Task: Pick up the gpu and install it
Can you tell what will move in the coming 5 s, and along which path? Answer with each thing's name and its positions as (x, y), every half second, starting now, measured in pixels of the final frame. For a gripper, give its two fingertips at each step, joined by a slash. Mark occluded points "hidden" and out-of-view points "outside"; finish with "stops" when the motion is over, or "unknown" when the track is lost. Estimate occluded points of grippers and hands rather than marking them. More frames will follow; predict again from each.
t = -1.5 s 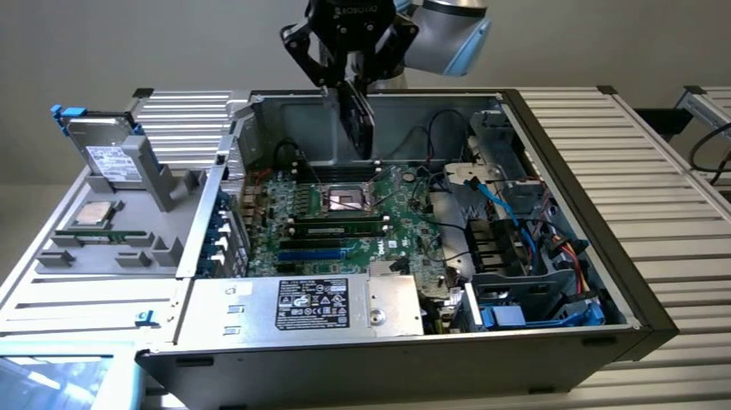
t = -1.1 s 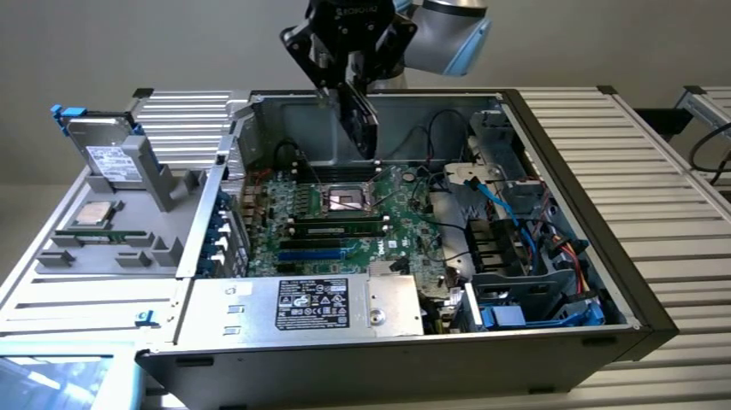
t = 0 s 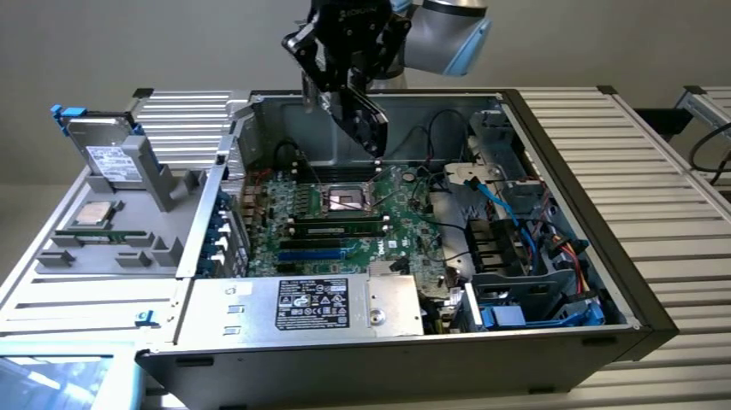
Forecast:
graphics card: (347, 109) (345, 108) (344, 108) (342, 107) (340, 107) (338, 108) (337, 110) (337, 113) (336, 115) stops
gripper: (358, 108)/(344, 113) (357, 108)/(344, 114) (356, 109)/(343, 115) (355, 110)/(344, 117) (354, 111)/(344, 118) (353, 112)/(344, 120) (352, 113)/(344, 121) (351, 114)/(345, 123) (350, 115)/(346, 125) stops

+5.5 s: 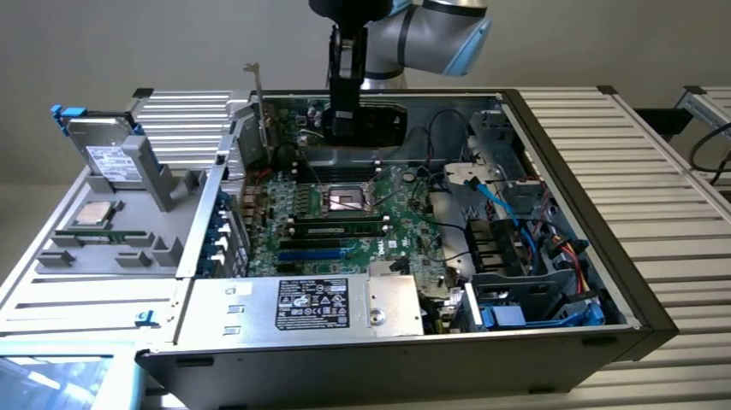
graphics card: (335, 122) (333, 124) (332, 128) (325, 134) (318, 141) (315, 149) (311, 158) (308, 167) (305, 175) (305, 185) (306, 194)
gripper: (348, 121)/(347, 131) (348, 123)/(347, 132) (346, 128)/(346, 137) (340, 133)/(340, 143) (333, 140)/(333, 149) (326, 147)/(326, 156) (321, 159)/(321, 169) (318, 166)/(318, 176) (319, 173)/(318, 184) (319, 183)/(319, 194) (319, 193)/(319, 204)

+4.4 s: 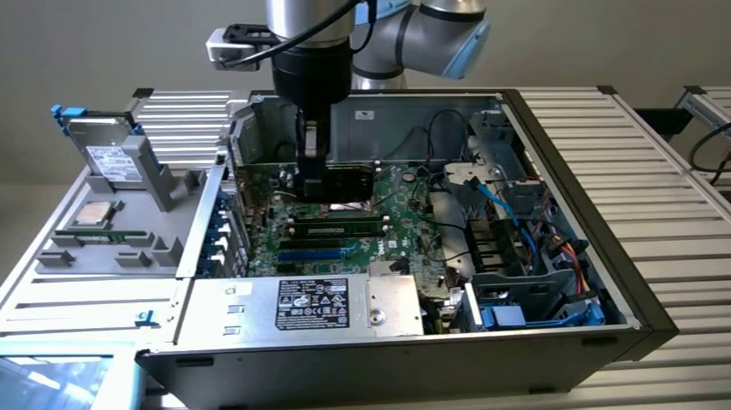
graphics card: (305, 183) (306, 192) (306, 196) (306, 199) (306, 205) (306, 210) (305, 214) (304, 218) (304, 223) stops
gripper: (319, 181)/(318, 191) (319, 192)/(319, 202) (319, 194)/(319, 205) (320, 197)/(319, 208) (320, 202)/(319, 213) (319, 207)/(319, 218) (318, 210)/(318, 221) (317, 214)/(317, 225) (318, 219)/(317, 230) (318, 223)/(317, 235) (317, 226)/(317, 237)

